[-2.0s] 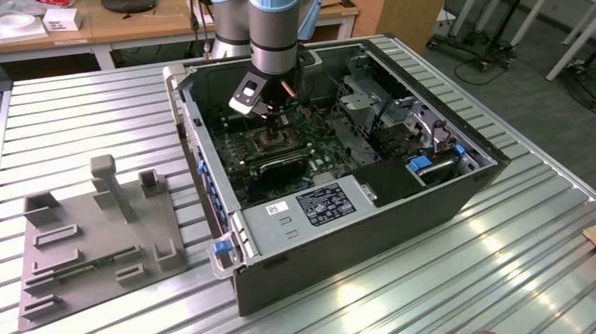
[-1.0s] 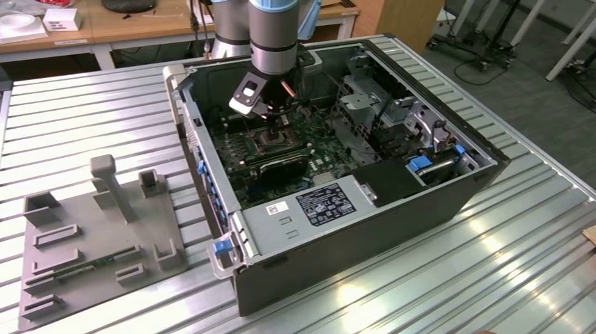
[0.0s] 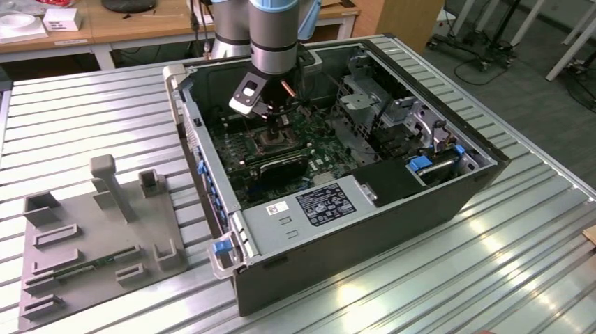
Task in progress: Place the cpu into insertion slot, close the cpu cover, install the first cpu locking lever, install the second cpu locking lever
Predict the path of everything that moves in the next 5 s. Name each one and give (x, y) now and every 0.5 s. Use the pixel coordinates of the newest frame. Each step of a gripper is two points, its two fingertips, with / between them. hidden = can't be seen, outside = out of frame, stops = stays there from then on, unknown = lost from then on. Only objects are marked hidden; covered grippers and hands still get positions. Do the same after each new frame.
gripper: (275, 140)/(275, 139) (275, 138)/(275, 137) (275, 134)/(275, 134) (275, 131)/(275, 131) (275, 128)/(275, 127) stops

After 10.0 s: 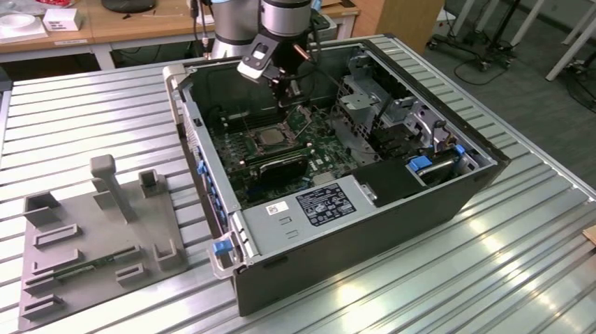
gripper: (283, 116)/(283, 116) (287, 115)/(287, 115) (290, 114)/(290, 114) (294, 113)/(294, 113) (297, 112)/(297, 112) (300, 112)/(300, 111) (300, 112)/(300, 111) (301, 111)/(301, 111) (305, 110)/(305, 110) (309, 109)/(308, 109) (312, 109)/(312, 108)

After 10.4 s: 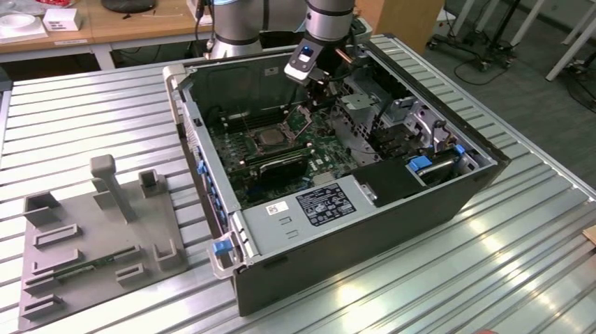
metal CPU socket cover: (297, 122) (296, 121) (294, 120) (292, 120) (289, 120) (287, 120) stops
gripper: (315, 113)/(315, 113) (313, 113)/(312, 113) (308, 115)/(308, 115) (303, 116)/(303, 116) (299, 117)/(299, 117) (299, 117)/(299, 117) (299, 118)/(298, 117) (298, 118)/(298, 118) stops

